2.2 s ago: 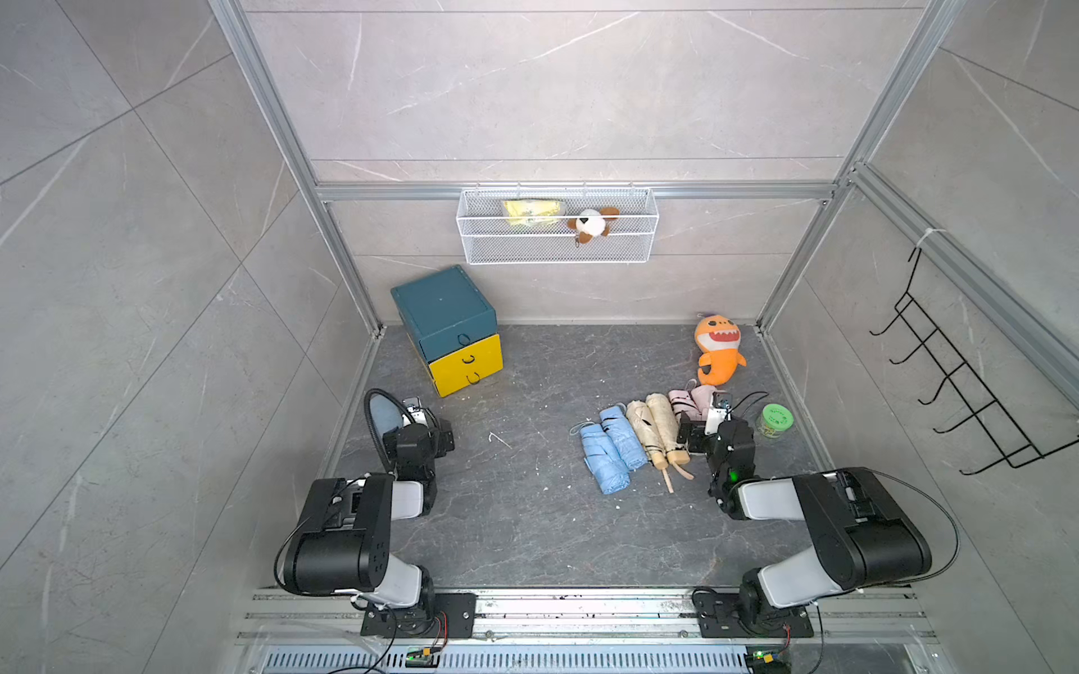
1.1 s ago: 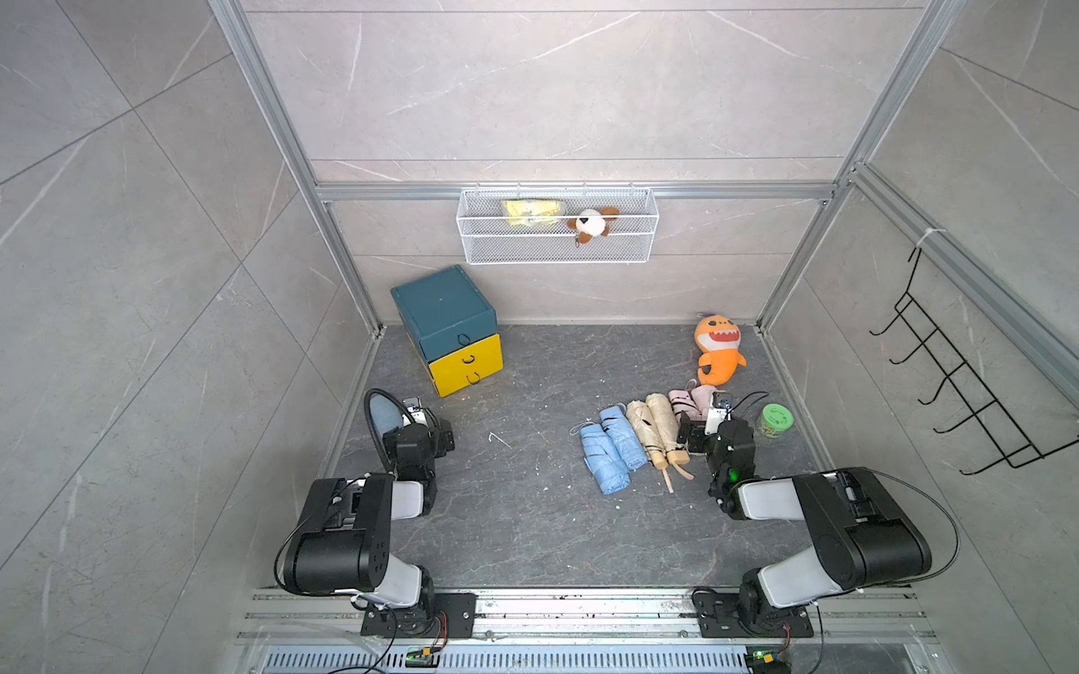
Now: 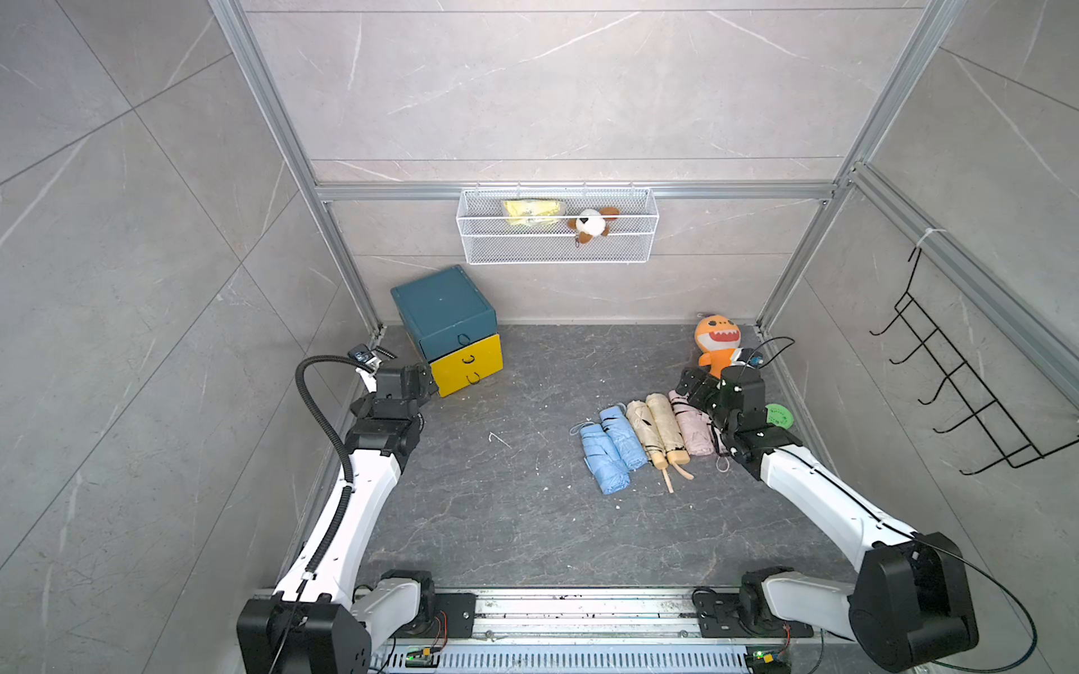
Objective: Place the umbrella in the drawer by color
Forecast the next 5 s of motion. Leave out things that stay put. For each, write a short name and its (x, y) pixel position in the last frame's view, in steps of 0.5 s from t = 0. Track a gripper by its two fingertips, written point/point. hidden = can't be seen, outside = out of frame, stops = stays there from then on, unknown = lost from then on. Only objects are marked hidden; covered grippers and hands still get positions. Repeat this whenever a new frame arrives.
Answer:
teal and yellow drawer cabinet: (448, 330) (448, 330) (448, 330) (448, 330) (448, 330) (449, 330) (456, 331) (476, 335) (504, 353) (518, 371) (518, 373)
teal drawer: (448, 322) (448, 322) (448, 322) (448, 322) (448, 322) (449, 322) (456, 322) (476, 327) (504, 345) (518, 364) (518, 366)
robot's left gripper: (372, 399)/(413, 372) (401, 349)/(440, 324) (390, 335)/(424, 309) (390, 317)/(420, 292) (390, 303)/(417, 280) (393, 292)/(420, 271) (403, 292)/(427, 272) (436, 287)/(460, 273) (474, 305)/(501, 293) (479, 332)/(508, 320) (476, 360)/(504, 345)
robot's right gripper: (684, 370)/(720, 390) (606, 346)/(643, 349) (543, 312)/(575, 312) (535, 332)/(566, 330) (546, 346)/(578, 341) (548, 351)/(581, 344) (550, 353)/(582, 346) (550, 353)/(583, 346) (549, 354)/(581, 347) (546, 352)/(578, 350) (535, 351)/(564, 353)

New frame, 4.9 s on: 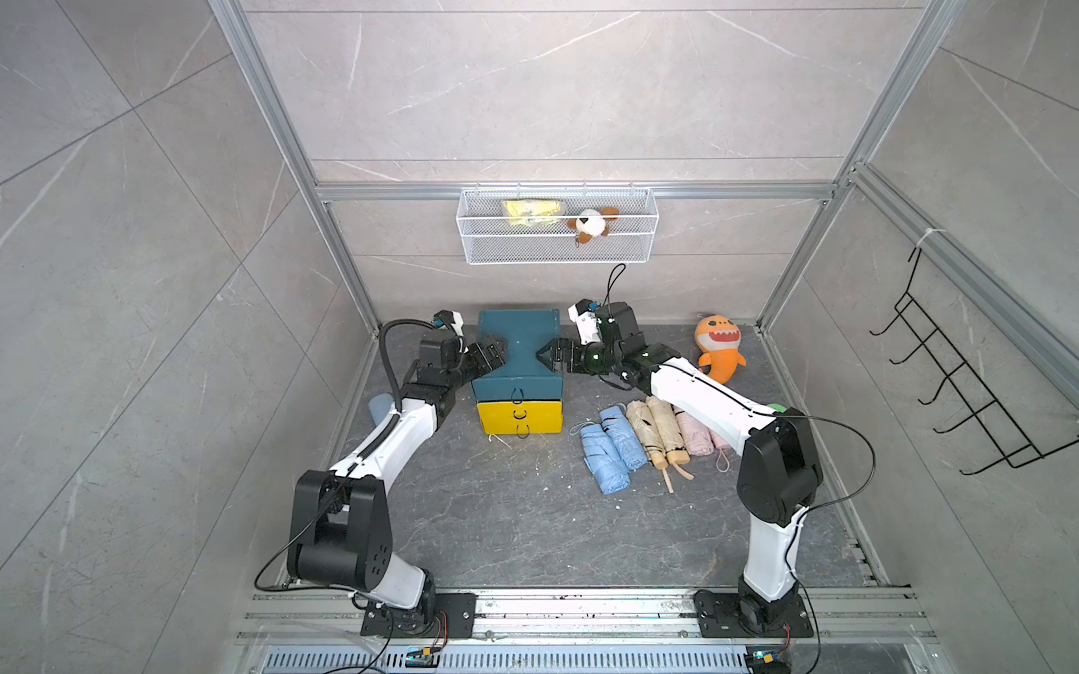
robot's left gripper: (476, 356)/(505, 342) (476, 370)/(505, 355) (484, 386)/(515, 373) (489, 394)/(521, 382) (483, 400)/(519, 388) (478, 395)/(515, 383) (485, 394)/(522, 382) (481, 392)/(517, 379) (471, 383)/(506, 368) stops
robot's right gripper: (537, 355)/(567, 357) (532, 334)/(557, 344) (519, 318)/(540, 329) (514, 320)/(538, 328) (529, 315)/(557, 318) (568, 365)/(596, 364) (553, 409)/(577, 407) (537, 407)/(555, 405) (514, 399)/(532, 397) (517, 396)/(535, 393) (523, 393)/(535, 391)

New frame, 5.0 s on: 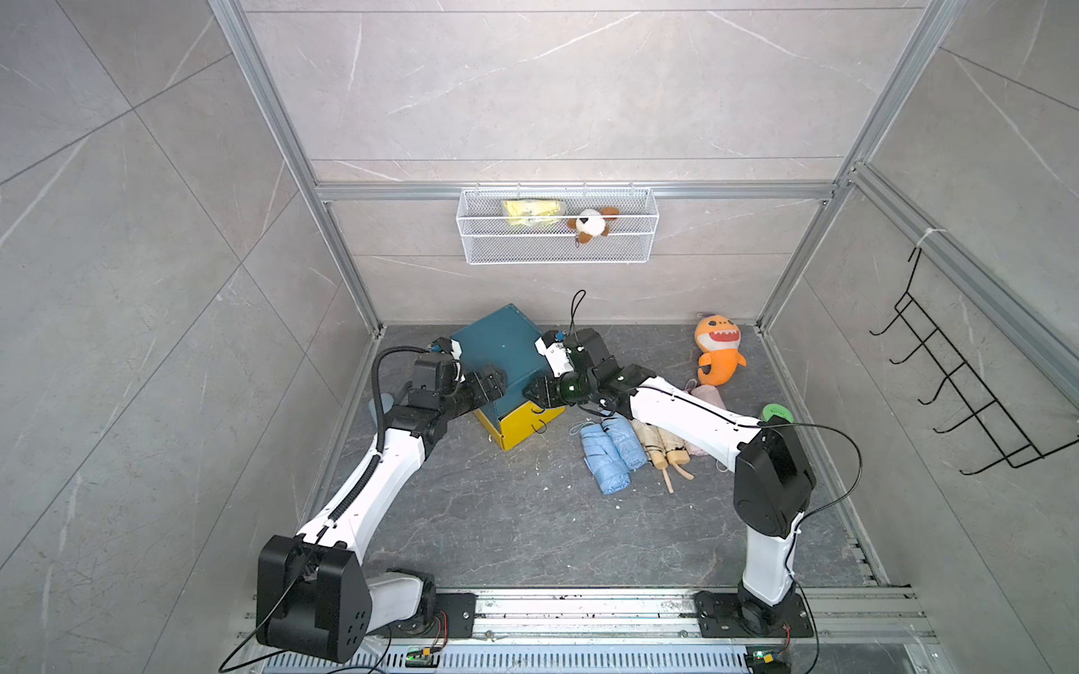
teal drawer: (511, 367) (513, 369) (516, 372) (525, 382) (536, 393) (543, 399) (546, 401) (546, 401) (545, 401) (539, 399) (533, 397)
robot's right gripper: (523, 393)/(535, 391) (531, 392)/(533, 391) (538, 395)/(540, 395) (550, 405)/(552, 404) (566, 420)/(568, 419) (569, 426)/(574, 424) (570, 423)/(581, 419) (562, 392)/(581, 385) (554, 333)/(575, 330) (540, 339)/(560, 338) (530, 336)/(548, 335)

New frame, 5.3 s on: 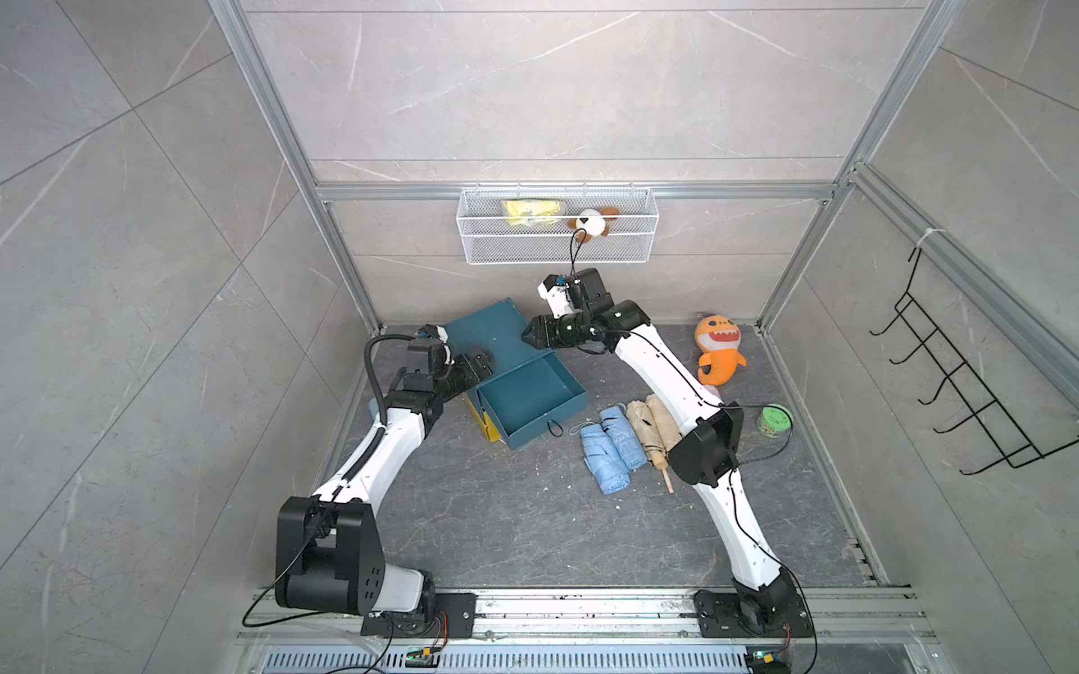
light blue folded umbrella: (604, 458) (604, 458) (604, 458) (604, 458) (604, 458) (604, 458) (604, 458) (604, 458) (615, 460) (632, 433) (609, 374)
robot's left gripper: (462, 375)/(493, 356) (451, 375)/(484, 354) (462, 385)/(498, 369) (514, 464)/(553, 467) (531, 496)/(570, 508) (531, 497)/(570, 507) (530, 498)/(568, 508) (526, 496)/(564, 507) (522, 491)/(561, 500) (530, 446)/(574, 455) (530, 391)/(569, 389)
robot's right gripper: (522, 338)/(541, 337) (535, 340)/(560, 339) (585, 362)/(613, 359) (593, 433)/(621, 428) (597, 455)/(624, 449) (595, 471)/(622, 464) (595, 472)/(619, 467) (596, 471)/(615, 467) (612, 474)/(629, 470) (634, 447)/(653, 442) (604, 393)/(623, 388)

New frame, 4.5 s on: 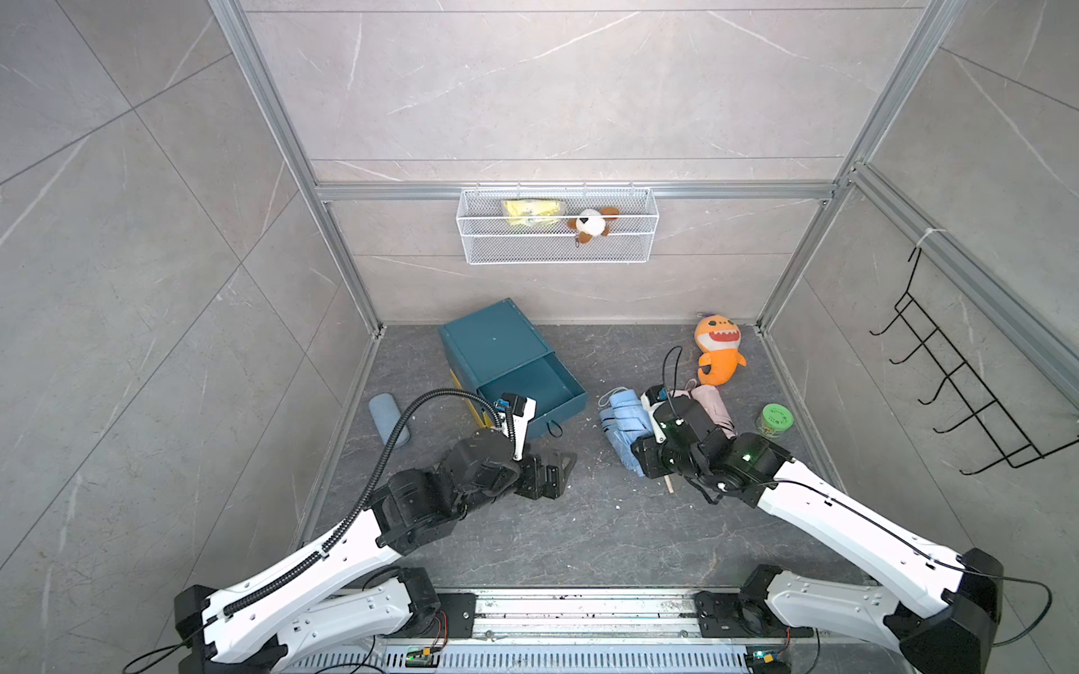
light blue folded umbrella: (632, 433) (609, 374) (571, 371) (559, 371) (546, 369) (524, 357) (510, 341) (508, 332) (506, 322) (504, 329) (507, 334)
robot's left gripper: (530, 446)/(574, 455) (530, 391)/(569, 389) (546, 371)/(581, 366) (550, 365)/(575, 359) (549, 361)/(559, 358) (512, 351)/(524, 345) (504, 330)/(511, 324) (498, 316)/(505, 309) (499, 316)/(505, 310) stops
robot's right gripper: (634, 447)/(653, 443) (604, 393)/(623, 388) (565, 389)/(582, 382) (557, 390)/(573, 382) (548, 390)/(574, 377) (547, 384)/(571, 380) (530, 361)/(541, 370) (525, 372)/(534, 384) (519, 365)/(524, 379) (521, 349)/(524, 362) (520, 336)/(521, 350)

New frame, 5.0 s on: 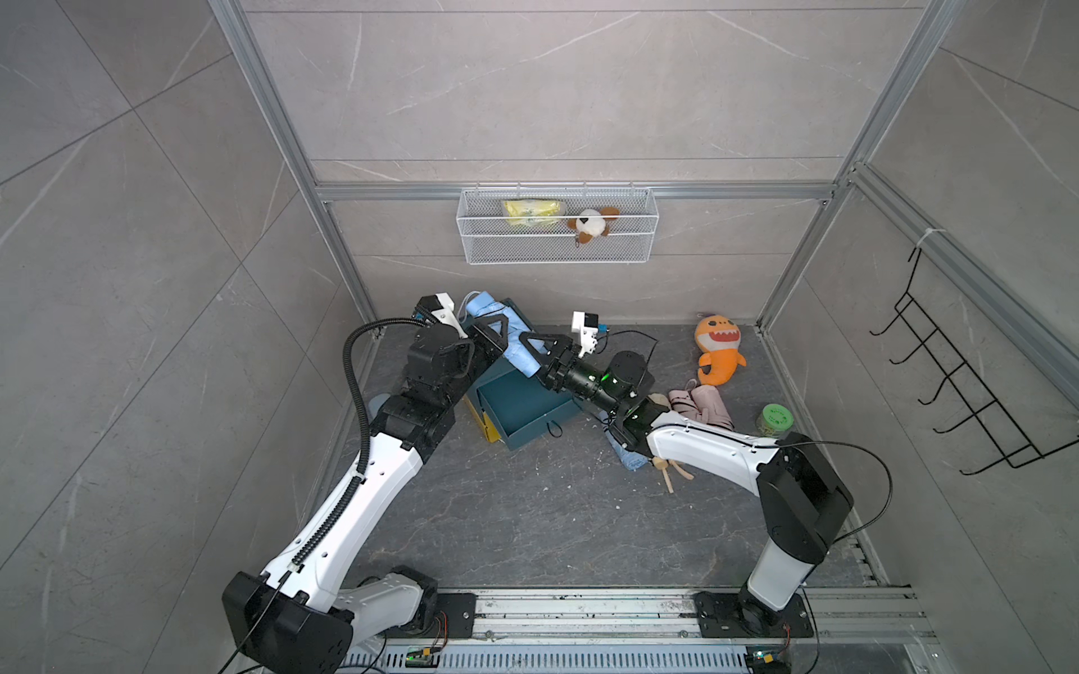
light blue folded umbrella: (507, 334) (504, 335) (521, 341) (538, 347) (555, 352) (546, 374) (542, 387) (539, 394) stops
robot's left gripper: (500, 324)/(506, 317) (493, 327)/(507, 311) (497, 338)/(527, 315) (505, 374)/(544, 372) (502, 425)/(548, 436) (474, 432)/(522, 440) (475, 436)/(521, 441) (479, 436)/(524, 441) (481, 435)/(525, 440) (483, 436)/(527, 440) (490, 432)/(533, 436)
robot's right gripper: (520, 336)/(521, 350) (520, 337)/(519, 343) (564, 319)/(566, 326) (574, 307)/(580, 310) (566, 350)/(572, 350) (551, 378)/(557, 376) (547, 378)/(554, 375) (545, 391)/(551, 388) (539, 392)/(546, 388) (536, 380)/(553, 370) (564, 356)/(585, 350)

